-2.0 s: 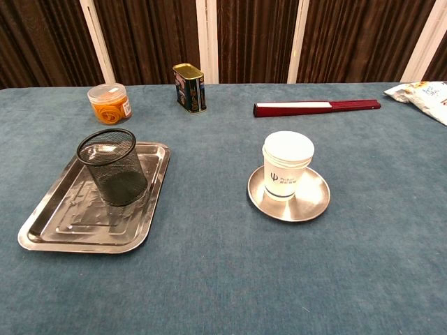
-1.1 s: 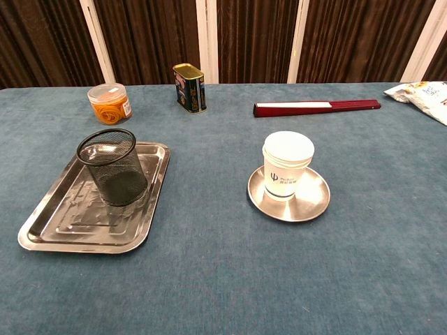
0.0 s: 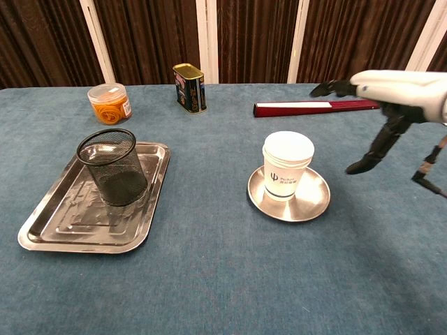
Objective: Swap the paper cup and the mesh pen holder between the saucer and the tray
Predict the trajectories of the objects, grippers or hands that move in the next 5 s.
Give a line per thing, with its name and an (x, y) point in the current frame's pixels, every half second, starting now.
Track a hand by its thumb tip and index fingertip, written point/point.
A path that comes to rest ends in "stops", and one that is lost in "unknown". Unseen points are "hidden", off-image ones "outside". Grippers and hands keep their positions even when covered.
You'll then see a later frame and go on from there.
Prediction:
white paper cup: (286, 165) (286, 165) (286, 166) (274, 153) (248, 136) (222, 145) (211, 148) stops
left robot hand: outside outside outside outside outside outside outside outside (5, 161)/(43, 94) (72, 167)/(108, 108) (104, 183)/(138, 132)
right robot hand: (347, 171)/(312, 95) (305, 177)/(274, 105) (291, 178)/(270, 129) (273, 162)/(261, 123) (243, 144)/(235, 105) (222, 154)/(209, 109) (229, 151)/(206, 87) (245, 136)/(219, 64) outside outside outside

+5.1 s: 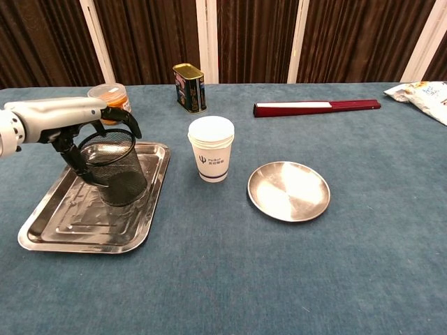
white paper cup: (212, 149) (212, 149) (212, 149) (212, 149) (212, 149) (212, 149) (212, 149) (212, 149) (212, 149) (208, 144) (202, 137)
black mesh pen holder: (115, 167) (117, 165) (150, 164) (190, 198) (194, 206) (195, 205) (195, 205) (195, 205) (194, 207) stops
left robot hand: (107, 186)/(140, 137) (117, 176)/(142, 140) (147, 176)/(180, 136) (189, 216)/(225, 173) (197, 225)/(242, 167) (221, 199)/(265, 133) (236, 154)/(270, 87) (226, 151)/(254, 93) (217, 164)/(241, 114) (214, 159)/(234, 120) (211, 140)/(226, 115)

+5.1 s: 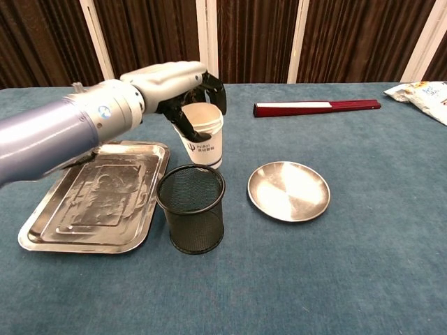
white paper cup: (200, 136) (133, 98) (113, 144) (109, 156) stops
black mesh pen holder: (193, 209) (193, 209) (193, 209) (193, 209) (193, 209) (193, 209) (193, 209) (193, 209) (192, 208) (195, 204) (224, 173)
left robot hand: (210, 137)/(224, 114) (136, 95)/(154, 73) (115, 140)/(131, 119) (112, 162)/(133, 133) (77, 152)/(106, 94) (28, 124)/(54, 45) outside outside outside outside outside
right robot hand: outside outside outside outside outside outside (327, 177)/(272, 87) (236, 208)/(178, 127) (208, 221)/(157, 150) (207, 219)/(165, 163) (237, 185)/(200, 137)

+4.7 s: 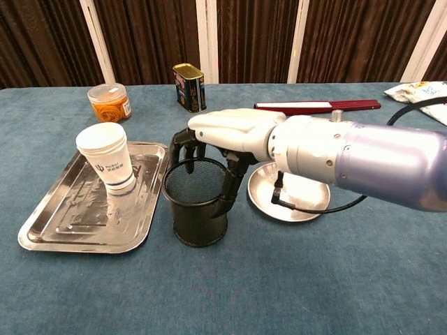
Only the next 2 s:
black mesh pen holder: (198, 202) (242, 154) (281, 158) (299, 165) (292, 170)
right robot hand: (210, 216)/(171, 167) (256, 165)/(220, 117) (295, 169)/(260, 123) (316, 172)/(278, 119) (312, 174)/(269, 107)

